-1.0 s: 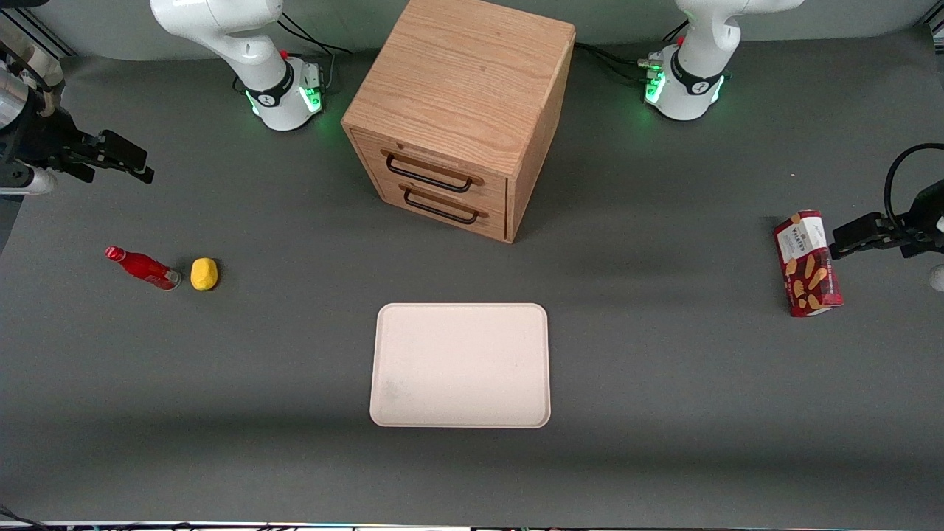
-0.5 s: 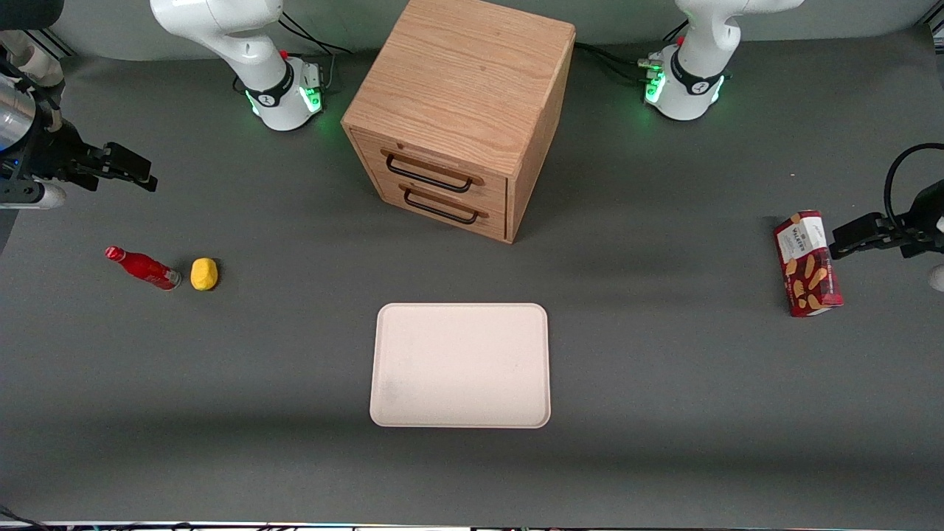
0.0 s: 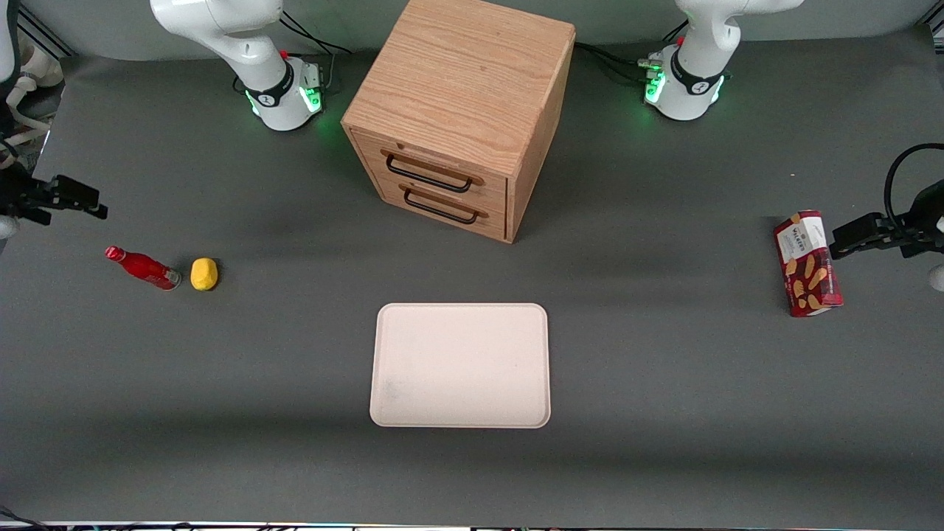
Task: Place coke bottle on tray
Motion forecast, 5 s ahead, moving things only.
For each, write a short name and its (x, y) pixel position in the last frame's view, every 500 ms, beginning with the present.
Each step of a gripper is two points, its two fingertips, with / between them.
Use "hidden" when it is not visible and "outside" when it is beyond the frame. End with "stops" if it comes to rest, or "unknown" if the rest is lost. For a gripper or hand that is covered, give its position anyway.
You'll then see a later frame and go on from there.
red coke bottle: (145, 268) (145, 268) (145, 268) (145, 269) (145, 270) (143, 271) (135, 274) (179, 289) (273, 341) (347, 370) (388, 385)
gripper: (53, 222)/(104, 216) (75, 251)/(120, 242) (91, 263)/(134, 253) (103, 261)/(144, 251) (119, 259)/(135, 255) (121, 261)/(136, 256) (100, 265)/(118, 260) (132, 270)/(153, 263) (249, 343)/(269, 336) (350, 368)/(367, 362) (366, 379)/(382, 374)

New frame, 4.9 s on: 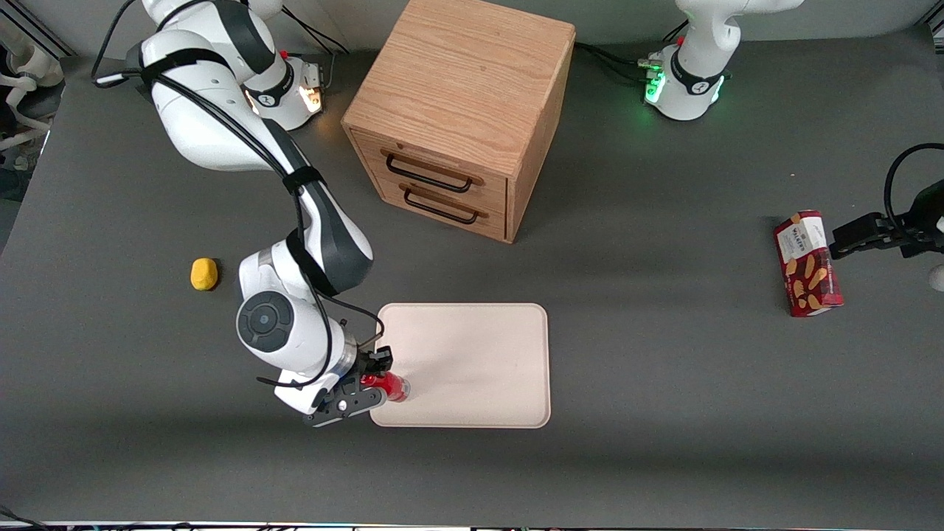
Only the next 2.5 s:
gripper: (365, 379)/(381, 374) (358, 386)/(389, 376) (350, 389)/(394, 374) (318, 376)/(367, 370) (198, 288)/(251, 289) (131, 195)/(183, 196)

